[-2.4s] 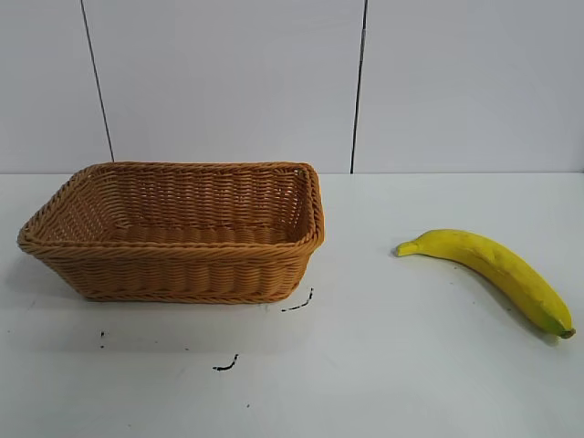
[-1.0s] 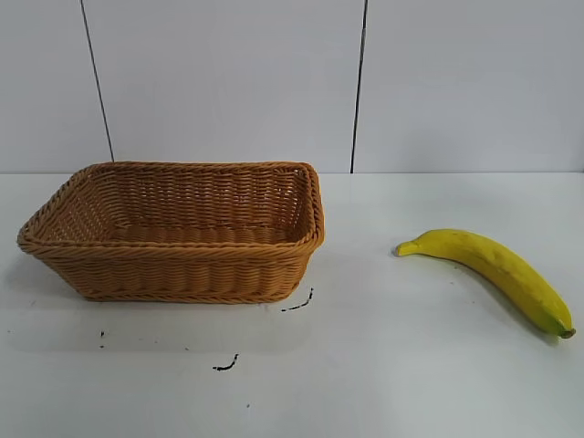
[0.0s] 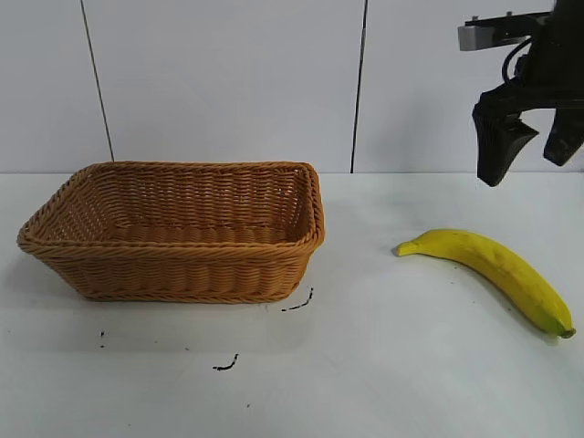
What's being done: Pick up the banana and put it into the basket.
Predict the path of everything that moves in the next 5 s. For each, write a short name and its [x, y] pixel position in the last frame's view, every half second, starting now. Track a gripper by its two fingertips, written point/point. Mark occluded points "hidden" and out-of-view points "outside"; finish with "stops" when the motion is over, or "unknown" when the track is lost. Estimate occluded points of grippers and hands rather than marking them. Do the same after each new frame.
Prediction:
yellow banana: [498, 271] [498, 271] [498, 271] [496, 269] [497, 215] [487, 118] [378, 71] [237, 80] [177, 149] [174, 191] [164, 224]
robot's right gripper: [499, 175]/[544, 163] [484, 211]/[527, 199] [471, 273]/[512, 261] [477, 277]/[499, 270] [482, 228]/[502, 223] [476, 117]/[497, 114] [384, 74]/[403, 68] [216, 86]/[230, 72] [171, 153]/[183, 136] [178, 199]/[188, 181] [173, 200]/[196, 164]

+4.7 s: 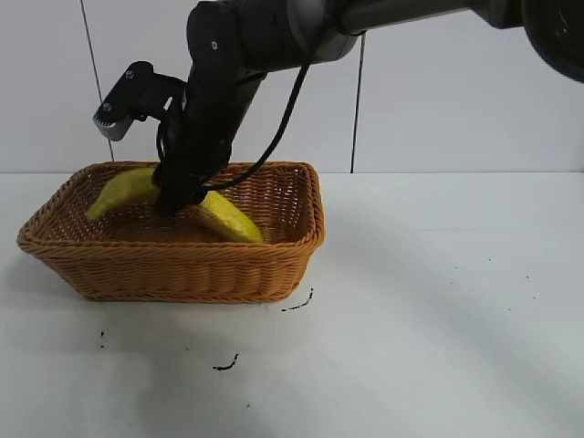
yellow banana: [174, 201] [166, 225] [169, 228] stops
robot's right gripper: [176, 203]/[190, 179] [168, 158]/[206, 132] [236, 99]/[284, 91] [365, 85]/[410, 81] [455, 84]/[502, 82] [478, 92]/[527, 86] [520, 94]/[579, 94] outside outside stops

